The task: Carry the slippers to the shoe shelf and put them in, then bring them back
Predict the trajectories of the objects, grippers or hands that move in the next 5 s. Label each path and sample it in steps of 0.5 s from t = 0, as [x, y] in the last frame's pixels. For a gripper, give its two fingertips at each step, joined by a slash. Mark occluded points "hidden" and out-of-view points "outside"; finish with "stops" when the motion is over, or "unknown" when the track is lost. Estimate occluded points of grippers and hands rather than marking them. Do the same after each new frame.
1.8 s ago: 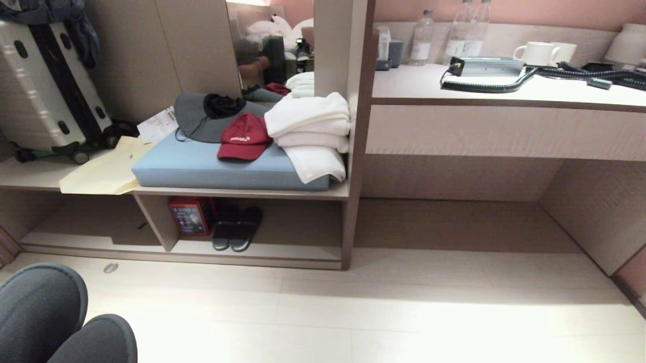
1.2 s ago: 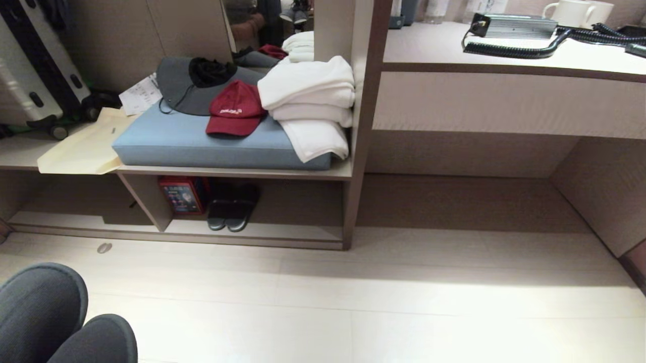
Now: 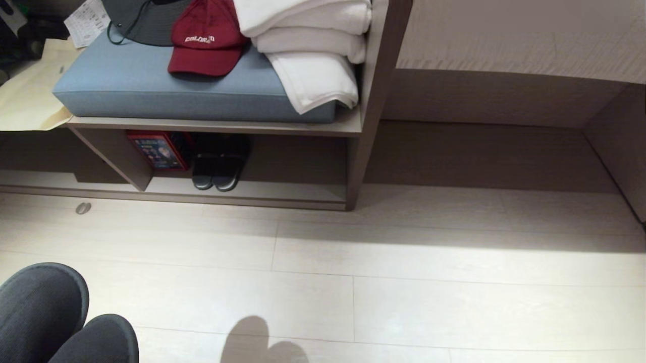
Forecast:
dark grey slipper: [36, 314] [36, 314] [36, 314] [37, 314] [37, 314] [37, 314] [37, 314] [38, 313] [38, 313] [38, 313] [34, 242]
dark grey slipper: [98, 342] [98, 342] [98, 342] [98, 342] [99, 342] [99, 342] [99, 342] [99, 342] [99, 342] [100, 342] [72, 300]

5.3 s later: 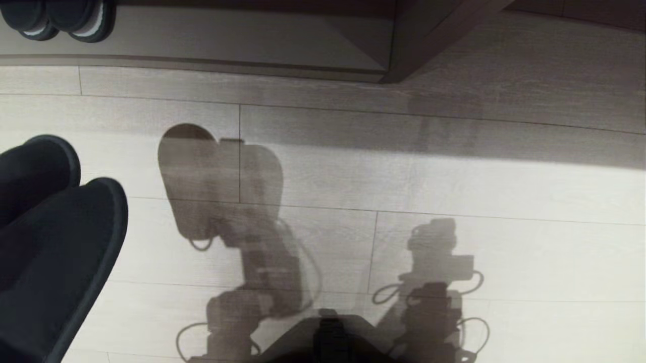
dark grey slipper: [30, 192] [65, 140] [99, 88] [132, 40] [151, 30] [146, 24] [141, 18] [158, 24] [173, 28] [187, 28] [198, 28]
dark grey slipper: [53, 270] [101, 201] [149, 133] [195, 68] [216, 56] [198, 44] [180, 32] [195, 38] [210, 42] [225, 43] [237, 43]
robot's left gripper: outside [50, 83]/[53, 83] [139, 27]/[142, 28] outside outside outside outside outside outside outside outside

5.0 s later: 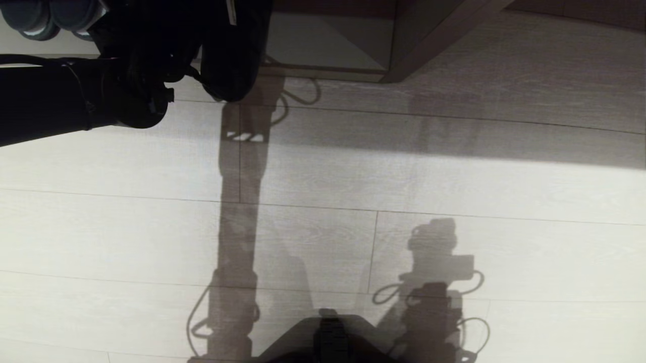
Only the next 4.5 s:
dark grey slipper: [198, 28] [204, 27] [210, 26] [206, 24] [187, 18] [157, 22] [148, 21] [140, 20] stops
dark grey slipper: [237, 43] [246, 44] [254, 44] [255, 44] [250, 44] [219, 29] [209, 22] [199, 16] stops
robot's left gripper: outside outside outside outside outside outside outside outside outside [76, 72]/[163, 89]

